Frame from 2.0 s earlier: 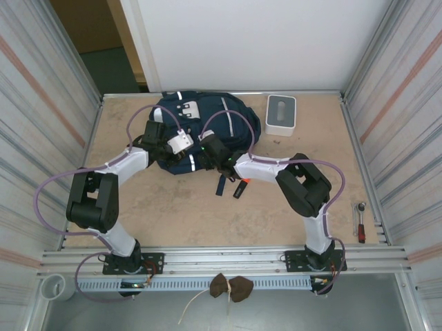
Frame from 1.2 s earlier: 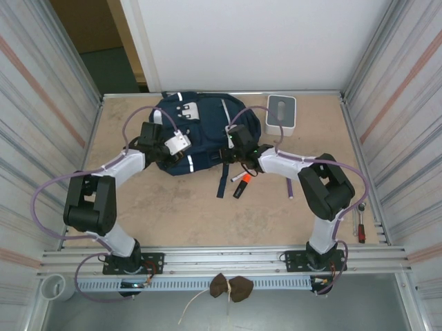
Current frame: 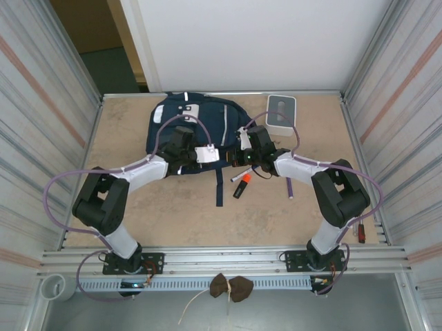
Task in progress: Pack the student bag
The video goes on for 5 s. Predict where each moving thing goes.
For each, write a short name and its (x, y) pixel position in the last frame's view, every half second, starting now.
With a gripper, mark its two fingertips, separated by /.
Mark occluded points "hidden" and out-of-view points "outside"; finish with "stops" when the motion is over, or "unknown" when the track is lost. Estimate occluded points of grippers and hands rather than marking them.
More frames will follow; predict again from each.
navy blue backpack: (199, 133) (192, 133) (189, 134) (186, 136) (183, 138) (182, 139) (181, 141) (180, 143) (180, 146) (180, 149) (179, 150)
left gripper: (204, 161)/(203, 167) (188, 159)/(186, 163) (194, 149)/(198, 166) (204, 160)/(203, 165) (184, 155)/(184, 161) (181, 153)/(183, 161) (178, 150)/(182, 162) (176, 149)/(181, 162) (177, 149)/(182, 163) (178, 149)/(182, 164) (197, 151)/(201, 170)
right gripper: (227, 155)/(228, 159) (230, 154)/(231, 159) (223, 154)/(224, 159) (218, 155)/(219, 159) (222, 148)/(223, 152) (220, 148)/(221, 152) (219, 148)/(219, 152) (217, 149)/(217, 153) (215, 149)/(215, 154) (212, 150)/(213, 154) (210, 154)/(211, 158)

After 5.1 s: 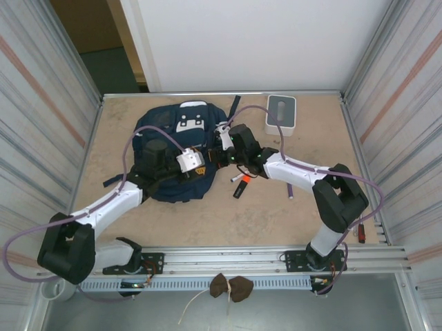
navy blue backpack: (179, 150) (182, 153) (185, 152) (187, 151) (187, 150) (186, 150) (185, 148) (187, 147) (193, 141) (200, 130) (199, 130)
left gripper: (202, 152)/(205, 172) (194, 159)/(193, 163) (190, 158)/(189, 162) (193, 158)/(193, 163) (199, 160)/(198, 164) (199, 162)/(198, 166) (198, 162)/(197, 166) (198, 161)/(196, 165) (194, 156)/(193, 161) (187, 147)/(186, 155) (185, 147)/(184, 154)
right gripper: (209, 154)/(210, 159) (210, 156)/(211, 160) (223, 141)/(223, 145) (227, 139)/(228, 143) (227, 133)/(227, 138) (219, 116)/(219, 123) (223, 119)/(223, 124) (231, 124)/(231, 129) (233, 136)/(233, 140) (224, 152)/(224, 157) (226, 149)/(226, 154)

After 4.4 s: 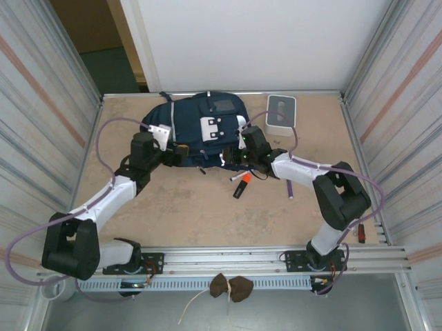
left gripper: (188, 148)/(186, 155) (186, 147)/(185, 154) (183, 147)/(183, 153) (181, 146)/(180, 152) (179, 145)/(179, 152) (186, 145)/(184, 154) (178, 147)/(177, 153) (174, 148)/(173, 152) (176, 148)/(174, 153) (181, 152)/(179, 157) (186, 154)/(185, 159)
right gripper: (223, 153)/(224, 158) (225, 150)/(226, 154) (228, 147)/(228, 151) (230, 144)/(230, 148) (231, 143)/(231, 148) (232, 143)/(232, 147) (232, 143)/(232, 147) (233, 142)/(233, 146) (233, 137)/(234, 141) (231, 134)/(232, 138) (220, 151)/(221, 156)

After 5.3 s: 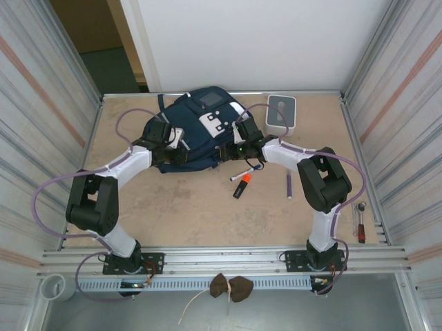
navy blue backpack: (199, 131) (199, 131) (199, 131) (199, 130) (199, 132) (198, 134) (196, 134) (191, 135) (190, 136) (193, 135) (195, 134)
right gripper: (220, 151)/(221, 156) (220, 152)/(220, 156) (224, 150)/(224, 154) (231, 141)/(231, 146) (221, 149)/(222, 153) (215, 154)/(215, 159) (223, 148)/(223, 152) (226, 134)/(226, 139) (227, 131)/(227, 135) (230, 137)/(230, 141) (233, 143)/(232, 148)

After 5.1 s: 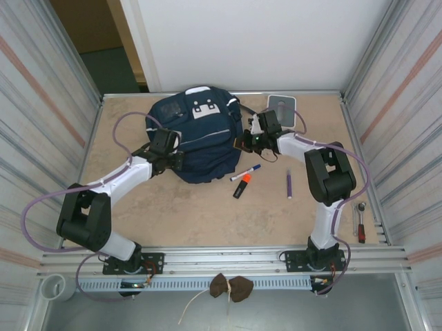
navy blue backpack: (196, 134) (188, 130) (187, 131) (187, 130) (188, 130) (188, 130) (188, 132) stops
orange and black highlighter: (242, 186) (242, 186) (242, 186) (242, 186) (242, 186) (242, 186) (242, 186) (242, 186) (242, 186) (244, 186) (252, 186)
left gripper: (183, 159)/(182, 164) (194, 157)/(193, 163) (199, 155)/(197, 162) (196, 154)/(194, 161) (193, 152)/(190, 159) (197, 149)/(194, 156) (214, 143)/(208, 151) (209, 136)/(205, 141) (203, 131)/(201, 136) stops
right gripper: (235, 141)/(234, 146) (228, 127)/(227, 131) (224, 139)/(223, 143) (228, 138)/(228, 142) (233, 136)/(233, 140) (235, 137)/(235, 141) (235, 140)/(235, 144) (235, 142)/(235, 146) (232, 163)/(232, 172) (235, 181)/(241, 188) (246, 186)/(256, 187)

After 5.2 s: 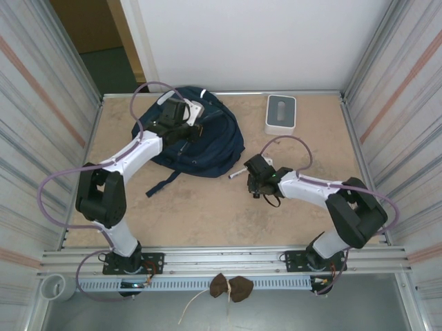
orange and black highlighter: (256, 185) (216, 144) (199, 130) stops
white marker with blue cap: (243, 170) (243, 170) (243, 170) (245, 170) (249, 170) (247, 167) (223, 152) (199, 138) (194, 135) stops
purple marker: hidden (289, 184) (289, 184) (289, 184) (289, 184) (289, 184) (289, 184) (289, 184) (264, 168) (232, 147) (207, 131)
left gripper: (202, 130)/(200, 134) (196, 123)/(195, 127) stops
right gripper: (251, 186)/(260, 186) (214, 143)/(220, 145) (219, 138)/(220, 146) (237, 151)/(236, 159) (243, 161)/(246, 165) (251, 169)/(257, 170) (264, 170)/(272, 172) (277, 170)/(288, 173) (257, 156)/(267, 160) (229, 138)/(236, 144) (206, 123)/(211, 130)

